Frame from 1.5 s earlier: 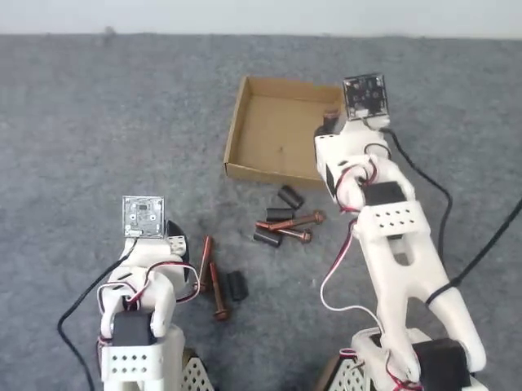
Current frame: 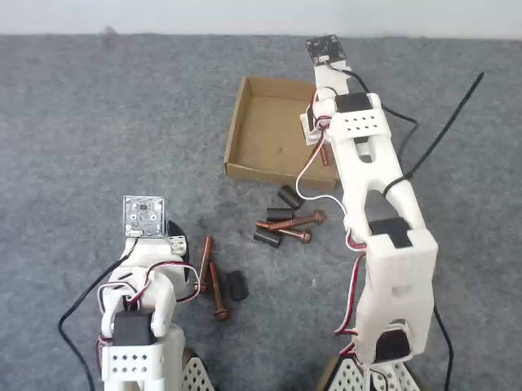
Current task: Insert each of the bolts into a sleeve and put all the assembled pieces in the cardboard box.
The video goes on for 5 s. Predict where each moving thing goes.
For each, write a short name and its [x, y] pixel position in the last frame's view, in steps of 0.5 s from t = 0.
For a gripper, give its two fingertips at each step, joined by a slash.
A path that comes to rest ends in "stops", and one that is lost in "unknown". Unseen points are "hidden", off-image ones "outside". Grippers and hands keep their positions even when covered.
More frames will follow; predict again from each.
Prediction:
copper bolt: [321, 144] [314, 149] [307, 155] [295, 157] hidden [294, 156] [294, 156] hidden hidden hidden hidden
right gripper: [313, 137]/[327, 134] [306, 142]/[320, 139] [299, 148]/[314, 144] [304, 162]/[324, 161] [308, 208]/[328, 205] [311, 237]/[331, 231] [297, 224]/[317, 215] [287, 211]/[307, 200] [282, 203]/[300, 192] [289, 202]/[304, 193] [304, 204]/[319, 197]

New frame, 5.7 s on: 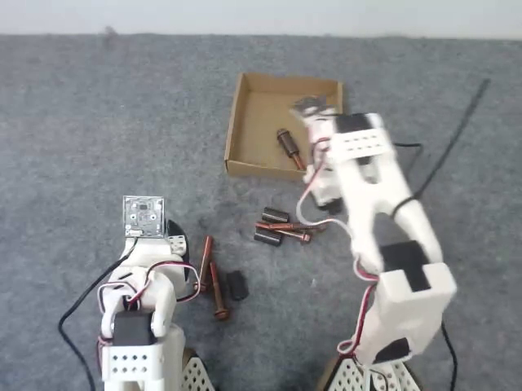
black sleeve: [332, 206] [364, 228] [391, 243] hidden hidden hidden hidden hidden hidden hidden hidden
left gripper: [163, 220]/[169, 220] [165, 220]/[171, 221] [178, 205]/[184, 206] [218, 207]/[223, 212] [265, 216]/[269, 226] [284, 214]/[285, 230] [291, 212]/[293, 229] [291, 216]/[294, 232] [299, 218]/[301, 232] [306, 212]/[308, 221] [310, 197]/[313, 204]
right gripper: [325, 207]/[339, 202] [358, 227]/[372, 226] [385, 241]/[399, 242] [428, 255]/[441, 260] [479, 270]/[489, 279] [489, 277]/[499, 286] [487, 276]/[498, 285] [487, 276]/[498, 285] [487, 276]/[498, 285] [486, 275]/[496, 284] [483, 272]/[494, 281]

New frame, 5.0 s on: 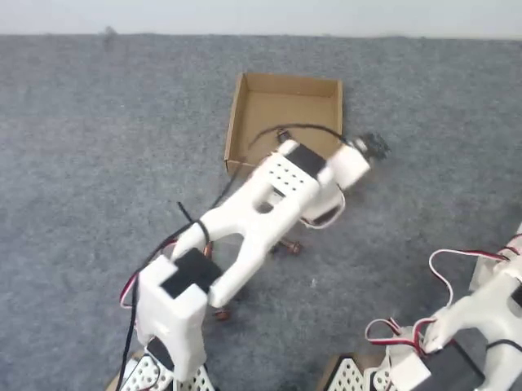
black sleeve: hidden hidden hidden hidden [379, 127] [355, 108] [338, 98] [300, 126] [290, 162] [292, 187] [278, 195]
left gripper: [310, 195]/[313, 203] [270, 184]/[277, 189] [188, 181]/[196, 182] [157, 208]/[165, 207] [139, 224]/[147, 223] [140, 226]/[148, 225] [140, 225]/[148, 225] [140, 225]/[148, 224] [140, 225]/[148, 224] [142, 224]/[150, 223] [148, 217]/[156, 217]
right gripper: [483, 272]/[493, 281] [475, 248]/[487, 255] [449, 212]/[463, 214] [408, 164]/[421, 164] [372, 127]/[387, 126] [346, 107]/[363, 107] [329, 98]/[347, 97] [291, 126]/[310, 123] [282, 162]/[300, 157] [283, 187]/[302, 182] [269, 196]/[287, 190]

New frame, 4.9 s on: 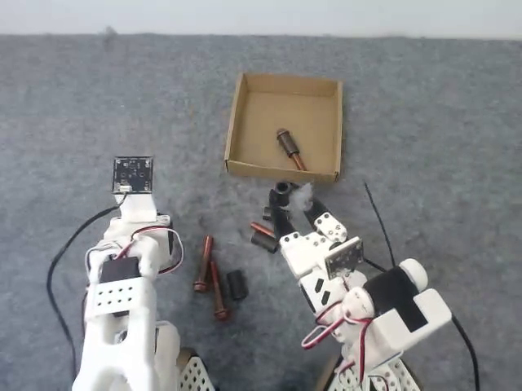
black sleeve: [282, 193] [260, 204] stops
copper bolt: hidden hidden hidden hidden [240, 148] [238, 144] [231, 154] [229, 159] [234, 163] [240, 166] [241, 168]
left gripper: [148, 220]/[157, 220] [147, 206]/[155, 205] [165, 178]/[174, 178] [204, 155]/[215, 155] [234, 138]/[248, 138] [233, 133]/[247, 134] [226, 143]/[240, 143] [222, 150]/[237, 150] [228, 153]/[243, 153] [233, 157]/[248, 158] [234, 159]/[250, 160]
right gripper: [273, 193]/[291, 187] [251, 207]/[269, 199] stops

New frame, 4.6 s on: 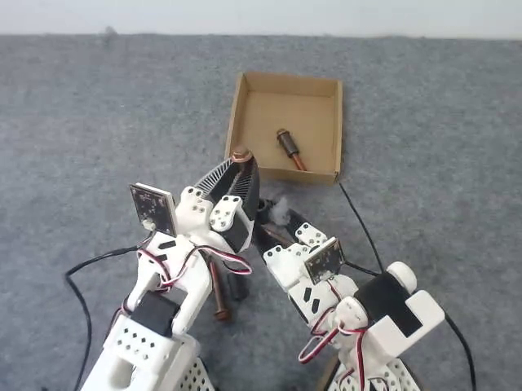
copper bolt: [241, 167] [241, 168] [241, 170] [244, 170] [247, 170] [250, 174] [252, 177] [254, 181] [256, 184] [262, 196] [267, 200]
left gripper: [234, 158]/[250, 159] [234, 159]/[250, 160] [235, 160]/[250, 161] [237, 160]/[253, 161] [241, 160]/[256, 160] [243, 163]/[259, 164] [246, 167]/[261, 168] [248, 171]/[263, 172] [249, 174]/[264, 176] [255, 186]/[270, 188] [259, 188]/[276, 193]
right gripper: [251, 211]/[269, 203] [251, 211]/[269, 203] [251, 211]/[269, 203] [251, 211]/[269, 203] [251, 212]/[269, 204] [251, 212]/[269, 204] [251, 213]/[269, 204] [252, 212]/[270, 204] [253, 210]/[271, 202] [258, 205]/[276, 198] [262, 203]/[280, 195]

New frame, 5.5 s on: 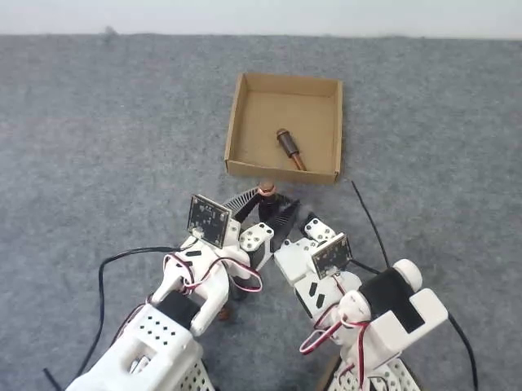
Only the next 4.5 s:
black sleeve: [269, 205] [270, 205] [271, 205] [273, 205] [275, 205] [286, 193] [299, 178] [300, 156] [298, 136] hidden
copper bolt: [267, 201] [268, 203] [270, 205] [272, 205] [276, 205] [287, 193] [299, 180] [300, 159] [299, 142] hidden
left gripper: [259, 189]/[299, 201] [252, 182]/[291, 193] [245, 174]/[284, 184] [221, 177]/[250, 184] [170, 178]/[179, 179] [162, 193]/[166, 193] [164, 212]/[168, 212] stops
right gripper: [262, 203]/[280, 195] [263, 203]/[281, 195] [263, 203]/[282, 195] [264, 202]/[283, 195] [267, 201]/[286, 195] [278, 190]/[297, 184] [290, 176]/[310, 171] [292, 155]/[309, 151] [291, 138]/[306, 134] [295, 141]/[310, 137]

